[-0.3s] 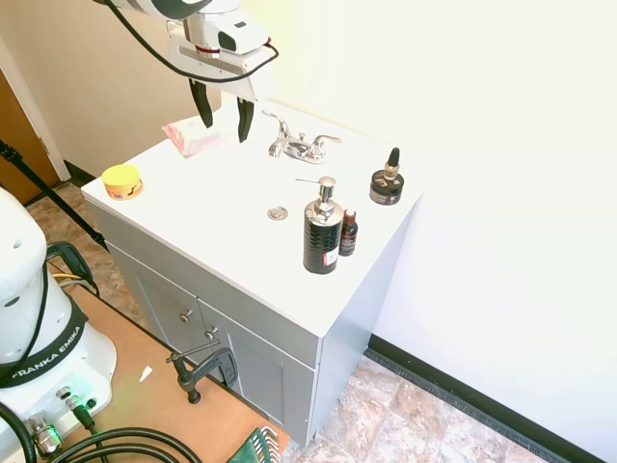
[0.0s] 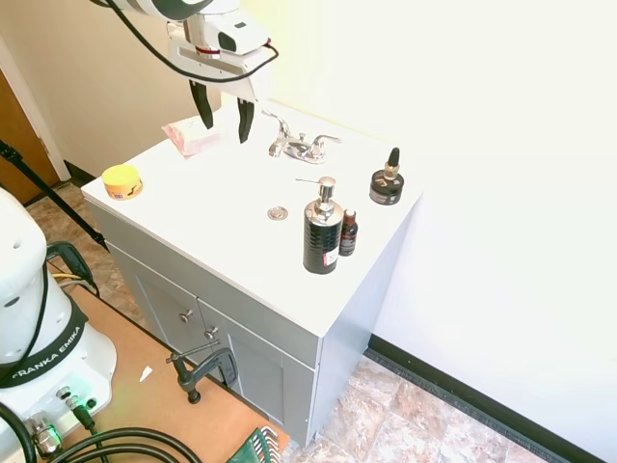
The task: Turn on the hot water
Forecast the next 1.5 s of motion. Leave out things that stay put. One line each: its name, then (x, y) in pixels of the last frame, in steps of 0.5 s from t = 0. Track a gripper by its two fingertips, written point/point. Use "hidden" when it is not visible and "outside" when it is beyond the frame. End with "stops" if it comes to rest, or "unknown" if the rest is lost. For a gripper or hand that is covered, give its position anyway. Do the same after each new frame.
robot gripper: (210, 127)/(242, 143) (236, 109)/(260, 119) (259, 103)/(279, 109) (267, 114)/(286, 119)

